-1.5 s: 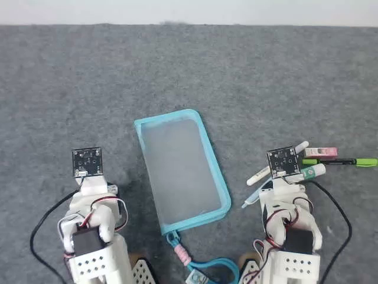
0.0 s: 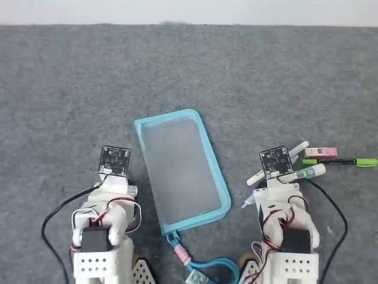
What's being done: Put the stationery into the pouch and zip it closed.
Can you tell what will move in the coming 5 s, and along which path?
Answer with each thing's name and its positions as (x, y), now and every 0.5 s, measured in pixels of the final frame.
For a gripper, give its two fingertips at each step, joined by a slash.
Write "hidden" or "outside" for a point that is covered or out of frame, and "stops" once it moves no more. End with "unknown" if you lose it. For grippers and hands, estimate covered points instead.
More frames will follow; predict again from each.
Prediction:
blue-trimmed mesh zipper pouch: (182, 170) (182, 170) (182, 170) (179, 167) (197, 111) (199, 105) stops
small pink eraser box: (321, 153) (321, 153) (321, 153) (321, 153) (321, 153) (321, 153) (321, 153) (321, 153) (321, 152) (324, 140) hidden
left gripper: (126, 180)/(122, 180) (121, 180)/(117, 180) (116, 180)/(112, 180) stops
right gripper: (264, 180)/(269, 179) (232, 192)/(241, 186) (200, 204)/(213, 192) (190, 218)/(200, 207) (193, 155)/(201, 147) (215, 132)/(225, 127) (287, 138)/(296, 130) (325, 154)/(331, 140) (322, 157)/(325, 144) (324, 145)/(328, 135) (354, 147)/(363, 142)

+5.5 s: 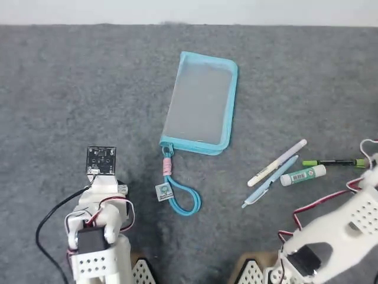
green and white glue stick: (303, 175) (303, 175) (303, 175) (303, 175) (303, 175) (303, 175) (303, 175) hidden hidden hidden (357, 192)
right gripper: outside (367, 183)/(377, 180) (363, 187)/(376, 183) (366, 187)/(377, 183) (337, 169)/(354, 168) (321, 167)/(334, 171) (308, 168)/(315, 178) (318, 174)/(326, 182) (335, 182)/(344, 184) (351, 191)/(363, 186) (340, 171)/(357, 164)

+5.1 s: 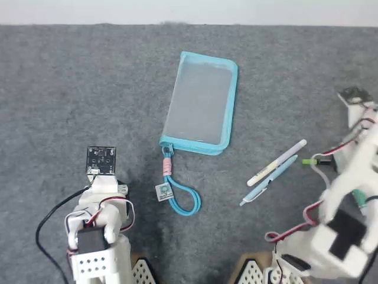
small pink eraser box: hidden (372, 186) (372, 186) (372, 186) (372, 186) (372, 186) (372, 186) (372, 186) hidden hidden (376, 208)
white and lavender pen: (277, 163) (277, 163) (275, 161) (283, 155) (300, 151) hidden hidden hidden hidden hidden hidden
green and black highlighter: (340, 162) (340, 162) (340, 162) (340, 162) (340, 162) (340, 162) (340, 162) (340, 162) (340, 162) (338, 165) (344, 125)
right gripper: (338, 167)/(356, 160) (278, 157)/(299, 160) (267, 159)/(283, 162) (281, 151)/(288, 154) (297, 144)/(304, 146) outside outside (345, 154)/(357, 142) (334, 169)/(339, 153) (335, 168)/(338, 160) (338, 122)/(346, 119)

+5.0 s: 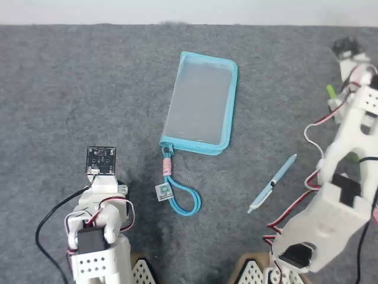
green and black highlighter: (344, 125) (336, 149) hidden (357, 183) (357, 183) (357, 183) (357, 183) hidden (357, 183) stops
light blue pen: (272, 183) (272, 183) (272, 183) (272, 183) (272, 183) (272, 183) (278, 181) (307, 176) (338, 171) (345, 172) (346, 175)
right gripper: (338, 122)/(346, 119) (333, 155)/(340, 152) (339, 176)/(347, 175) (352, 176)/(366, 174) (326, 155)/(344, 154) (268, 184)/(285, 183) (272, 184)/(281, 186) (303, 180)/(310, 180) (333, 178)/(341, 179) (318, 171)/(328, 170) (280, 160)/(292, 157)

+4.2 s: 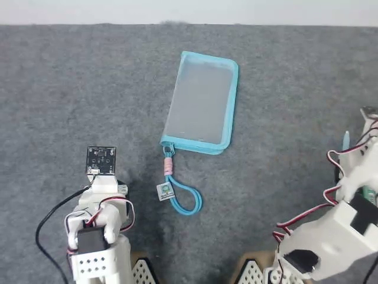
blue-trimmed mesh zipper pouch: (200, 103) (200, 103) (200, 103) (200, 103) (200, 103) (200, 103) (203, 102) (207, 101) (212, 106) (212, 115) (209, 117)
light blue pen: (345, 170) (346, 173) (346, 176) stops
left gripper: (116, 180)/(112, 180) (114, 180)/(110, 180) (112, 180)/(108, 180) (110, 180)/(106, 180) (94, 185)/(89, 185) (84, 188)/(80, 189) (84, 188)/(80, 189) (95, 184)/(90, 185) (107, 170)/(101, 169) (143, 150)/(124, 144) (187, 150)/(152, 139)
right gripper: (340, 177)/(349, 178) (303, 167)/(313, 165) (265, 156)/(278, 152) (227, 145)/(242, 138) (186, 160)/(201, 150) (162, 169)/(175, 159) (166, 159)/(173, 154) (186, 143)/(193, 139) (206, 138)/(212, 134) (214, 147)/(220, 143) (200, 156)/(206, 152)

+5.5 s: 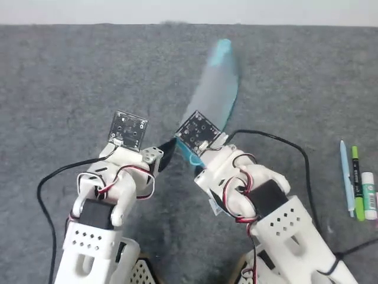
blue-trimmed mesh zipper pouch: (211, 105) (211, 110) (220, 121) (214, 120) (211, 124) (213, 130) (213, 134) (198, 125) (192, 128) (188, 130) (188, 130)
left gripper: (177, 137)/(142, 131) (154, 130)/(117, 129) (174, 151)/(142, 141) (181, 153)/(146, 142) (184, 154)/(149, 143) (182, 153)/(151, 144) (170, 148)/(155, 145) (158, 145)/(152, 143) (151, 147)/(145, 145) (147, 148)/(141, 147) (147, 149)/(141, 147)
right gripper: (198, 167)/(204, 163) (210, 170)/(216, 166) (224, 155)/(230, 151) (212, 154)/(218, 150) (206, 160)/(211, 157) (204, 172)/(210, 168) (215, 178)/(220, 174) (256, 160)/(261, 156) (279, 169)/(291, 161) (292, 175)/(308, 164) outside

